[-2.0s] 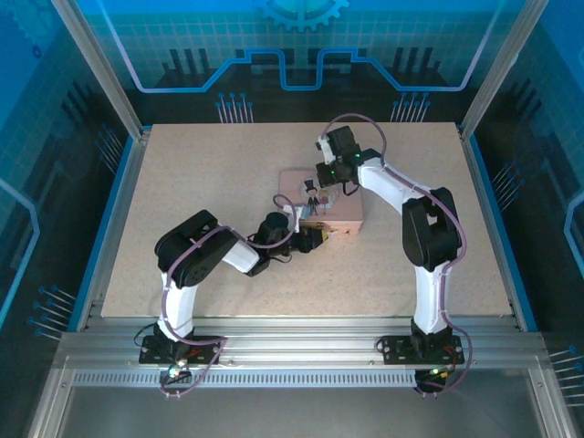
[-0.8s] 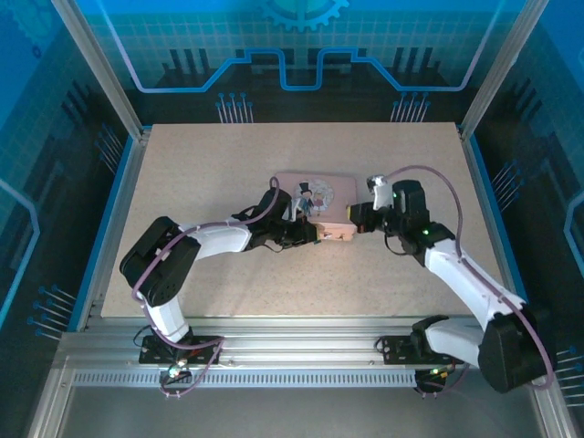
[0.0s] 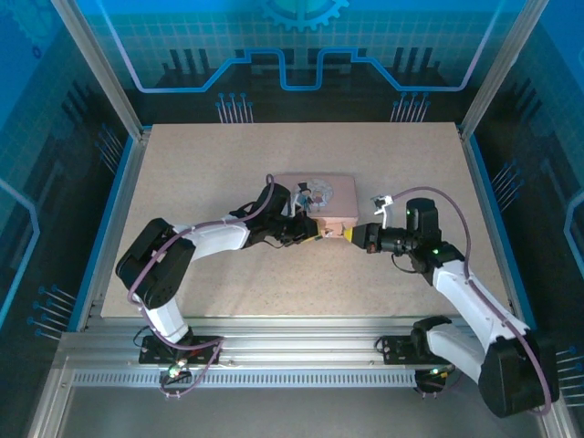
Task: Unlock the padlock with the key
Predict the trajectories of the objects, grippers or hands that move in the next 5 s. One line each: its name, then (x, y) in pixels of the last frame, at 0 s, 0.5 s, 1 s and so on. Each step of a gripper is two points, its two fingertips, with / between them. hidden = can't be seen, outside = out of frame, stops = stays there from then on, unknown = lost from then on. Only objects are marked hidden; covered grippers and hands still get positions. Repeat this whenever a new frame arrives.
small metal padlock: (320, 232) (321, 229) (324, 226) (326, 224) (327, 222) (328, 220) stops
small silver key: (329, 232) (330, 229) (333, 226) (334, 224) (335, 222) (336, 220) stops
robot's left gripper: (317, 234)/(319, 233) (318, 231)/(319, 231) (320, 229)/(321, 228) (322, 225)/(323, 225) (323, 223)/(324, 222) stops
robot's right gripper: (346, 233)/(346, 233) (340, 244)/(340, 244) (331, 251)/(332, 252) (328, 245)/(328, 245) (329, 243)/(329, 243) (329, 237)/(330, 237) stops

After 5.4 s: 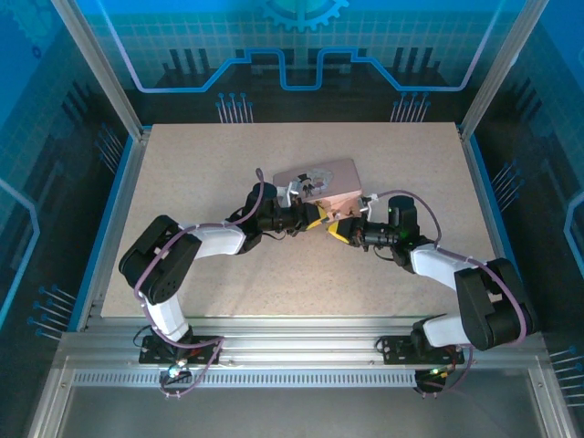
pink tin box with cartoon lid: (318, 193) (319, 193) (320, 192) (319, 192) (316, 192) (308, 189) (305, 189) (308, 189) (310, 190) (312, 191) (322, 194)
small metal padlock: (328, 216) (328, 215) (328, 214) (328, 214) (325, 214) (318, 212) (317, 211) (318, 210) (321, 210) (323, 211) (327, 216)
small silver key: (335, 215) (334, 215) (334, 215) (333, 216) (329, 218) (323, 217) (321, 216) (323, 215) (325, 216) (327, 216) (331, 223)
robot's right gripper: (330, 228)/(330, 229) (334, 228)/(334, 229) (332, 227)/(332, 227) (332, 226)/(332, 227) (328, 225)/(328, 226) (324, 221)/(324, 221) (322, 219)/(322, 220) (324, 218)/(324, 219) (325, 219)/(325, 220) (326, 220)/(326, 221) (330, 219)/(332, 222)

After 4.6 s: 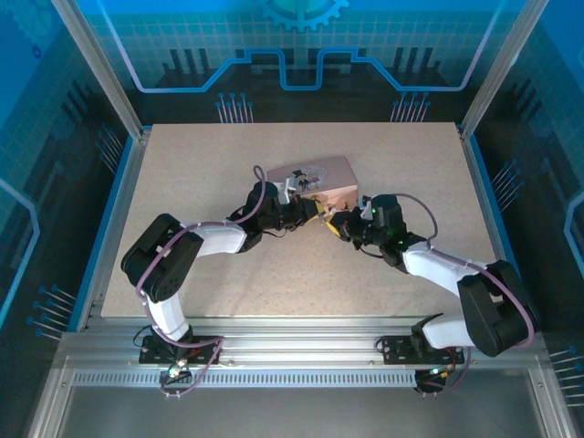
pink tin box with cartoon lid: (313, 191) (325, 195) (333, 204) (333, 204) (332, 204) (332, 203) (332, 203) (331, 202) (329, 199) (328, 199) (326, 207)
small metal padlock: (323, 211) (328, 217) (334, 227) (334, 227) (335, 227) (335, 227) (335, 226) (334, 226) (333, 223) (332, 227) (328, 236)
small silver key: (328, 216) (331, 224) (337, 238) (337, 238) (337, 237) (337, 236) (337, 235) (336, 233) (335, 230) (334, 235) (329, 244)
robot's left gripper: (322, 212)/(323, 211) (328, 218)/(329, 217) (333, 229)/(333, 228) (333, 229)/(333, 228) (333, 229)/(333, 228) (333, 229)/(333, 228) (333, 229)/(333, 228) (332, 227)/(332, 227) (333, 226)/(334, 225) (332, 224)/(333, 223) (325, 239)/(326, 238)
robot's right gripper: (327, 220)/(327, 221) (330, 218)/(333, 223) (339, 212)/(343, 218) (347, 235)/(350, 239) (343, 232)/(346, 236) (340, 233)/(343, 237) (338, 238)/(339, 240) (337, 236)/(337, 237) (338, 231)/(338, 231) (338, 225)/(339, 230) (357, 231)/(361, 238)

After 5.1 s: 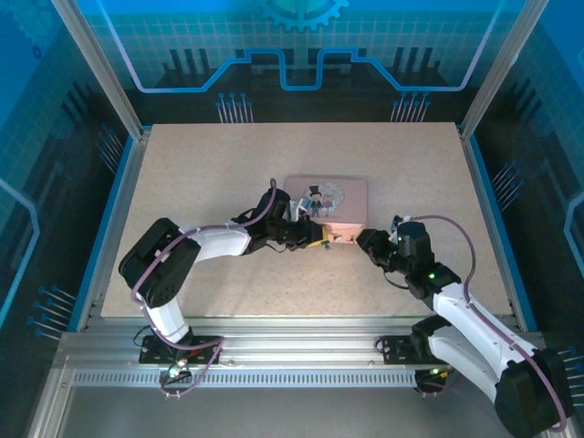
small metal padlock: (327, 238) (327, 236) (327, 236) (326, 236) (325, 236) (322, 237) (314, 239) (308, 236) (308, 237) (309, 240) (312, 239)
small silver key: (328, 245) (328, 244) (328, 244) (327, 244) (326, 243) (323, 244) (318, 244) stops
robot's left gripper: (324, 239)/(326, 238) (325, 236)/(326, 235) (325, 237)/(326, 236) (325, 237)/(326, 236) (325, 236)/(326, 236) (323, 236)/(324, 235) (309, 246)/(317, 241) (297, 234)/(305, 228) (306, 244)/(313, 240) (311, 242)/(311, 242) (312, 241)/(312, 241)
robot's right gripper: (357, 236)/(362, 241) (334, 242)/(343, 243) (326, 247)/(339, 244) (321, 246)/(332, 242) (323, 245)/(330, 242) (324, 244)/(325, 244) (320, 252)/(320, 252) (316, 250)/(316, 250) (315, 250)/(316, 250) (316, 249)/(317, 249) (314, 248)/(326, 242)

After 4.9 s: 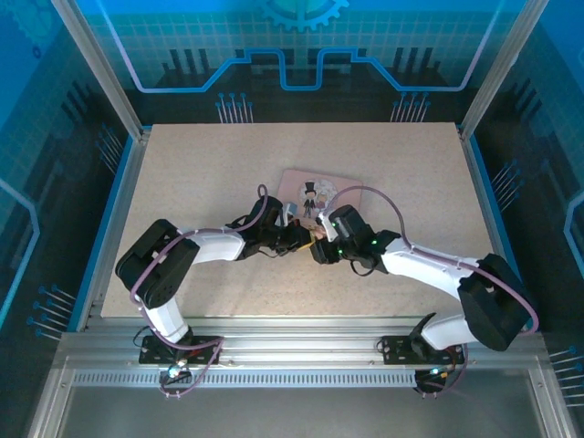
small metal padlock: (312, 239) (312, 239) (312, 238) (311, 237) (312, 235) (313, 233) (313, 231) (311, 229) stops
small silver key: (316, 244) (316, 243) (316, 243) (316, 242) (316, 240) (316, 239) (316, 237) (314, 235) stops
robot's left gripper: (312, 241)/(312, 241) (312, 241)/(312, 241) (312, 240)/(312, 240) (311, 239)/(312, 239) (298, 240)/(306, 235) (292, 238)/(305, 229) (280, 246)/(300, 232) (275, 250)/(296, 238) (270, 254)/(291, 241) (267, 256)/(288, 243) (266, 257)/(287, 244)
robot's right gripper: (314, 249)/(325, 244) (315, 253)/(328, 247) (317, 252)/(327, 248) (319, 250)/(320, 249) (319, 252)/(320, 252) (324, 250)/(324, 250) (319, 241)/(319, 241) (320, 244)/(320, 243) (323, 244)/(323, 243) stops

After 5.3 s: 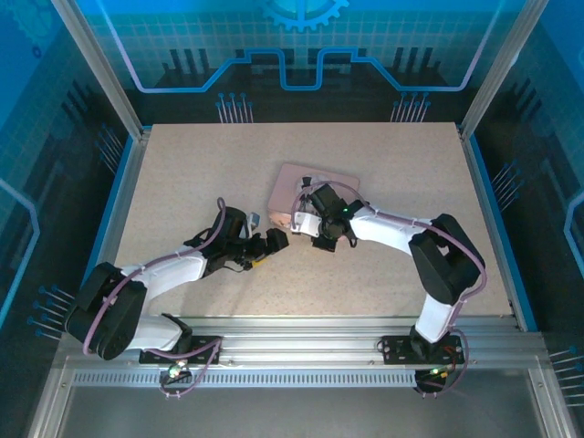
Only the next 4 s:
robot's left gripper: (266, 257)/(287, 244) (264, 254)/(285, 241) (255, 251)/(277, 239) (256, 239)/(279, 230) (256, 240)/(279, 230) (256, 240)/(279, 230) (247, 237)/(272, 227) (196, 204)/(227, 197) (183, 214)/(214, 210)
robot's right gripper: (316, 237)/(316, 236) (312, 237)/(312, 237) (321, 229)/(321, 228) (368, 205)/(369, 204) (395, 219)/(396, 219) (395, 218)/(397, 218) (383, 210)/(413, 207) (380, 207)/(413, 205) (384, 206)/(416, 204)

